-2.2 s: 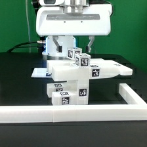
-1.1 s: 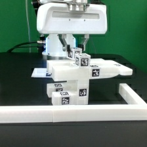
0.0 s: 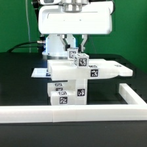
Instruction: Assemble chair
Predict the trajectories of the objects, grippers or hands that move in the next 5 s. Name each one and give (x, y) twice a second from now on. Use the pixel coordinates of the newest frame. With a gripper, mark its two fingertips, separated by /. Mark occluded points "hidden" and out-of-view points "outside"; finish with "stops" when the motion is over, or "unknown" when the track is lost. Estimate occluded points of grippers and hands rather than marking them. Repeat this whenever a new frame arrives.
white cube nut with markers: (73, 54) (74, 54) (75, 54) stops
gripper: (69, 51)/(79, 51) (71, 51)/(79, 52) (72, 51)/(77, 52) (74, 51)/(78, 52) (71, 51)/(86, 53) (67, 51)/(89, 52) (65, 52)/(88, 52) (68, 52)/(85, 52) (72, 52)/(82, 52) (72, 52)/(81, 53) (73, 52)/(79, 53)

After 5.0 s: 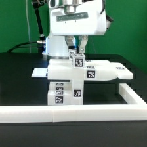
gripper: (73, 52)/(79, 53) (75, 52)/(79, 53) (75, 52)/(85, 54) (70, 53)/(90, 53) (68, 53)/(91, 53) (67, 53)/(90, 52) (71, 53)/(84, 53) (72, 53)/(82, 53) (73, 53)/(82, 53) (75, 52)/(81, 53) (73, 52)/(89, 54)

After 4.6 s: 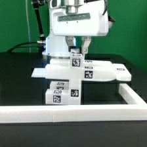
gripper: (74, 52)/(82, 53) (72, 52)/(90, 53) (69, 53)/(92, 53) (67, 53)/(89, 53) (71, 53)/(85, 53) (72, 53)/(82, 53) (72, 53)/(82, 53) (74, 53)/(81, 53) (76, 53)/(80, 53) (74, 53)/(86, 54) (69, 53)/(90, 54)

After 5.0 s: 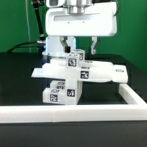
white chair assembly with markers: (78, 78) (78, 78) (78, 78) (78, 78) (77, 77) (75, 77) (75, 77) (74, 78) stops
gripper: (69, 53)/(90, 54) (67, 53)/(90, 54) (66, 54)/(88, 54) (72, 54)/(82, 54) (72, 54)/(82, 54) (72, 54)/(81, 55) (75, 54)/(82, 55) (71, 54)/(89, 56) (68, 54)/(91, 55) (66, 54)/(89, 55) (68, 55)/(84, 55)

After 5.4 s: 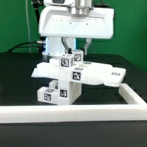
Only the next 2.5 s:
white cube nut with markers: (77, 56) (76, 56) (75, 56) (74, 57) stops
white chair assembly with markers: (74, 79) (73, 78) (69, 77) (69, 79) stops
gripper: (71, 55)/(81, 55) (71, 54)/(81, 55) (72, 55)/(81, 55) (69, 54)/(84, 55) (68, 55)/(88, 56) (73, 50)/(93, 50)

